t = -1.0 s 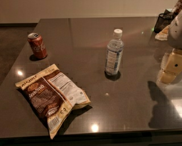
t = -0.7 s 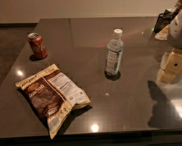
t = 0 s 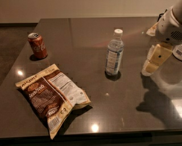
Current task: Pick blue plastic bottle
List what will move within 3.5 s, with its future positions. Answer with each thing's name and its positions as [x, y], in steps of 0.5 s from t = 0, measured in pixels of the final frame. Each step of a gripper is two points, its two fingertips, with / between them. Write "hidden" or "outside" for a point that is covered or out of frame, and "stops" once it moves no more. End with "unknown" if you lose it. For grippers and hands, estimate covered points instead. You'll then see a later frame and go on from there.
clear plastic bottle with blue label: [114, 54] [114, 54] [114, 54] [114, 54] [114, 54] [114, 53] [114, 47] [115, 41]
robot gripper: [145, 74]/[149, 58] [135, 69]/[140, 54] [125, 64]/[130, 50] [119, 65]/[123, 51] [112, 65]/[118, 52] [109, 59]/[114, 51] [109, 50]/[113, 44] [109, 44]/[113, 38]

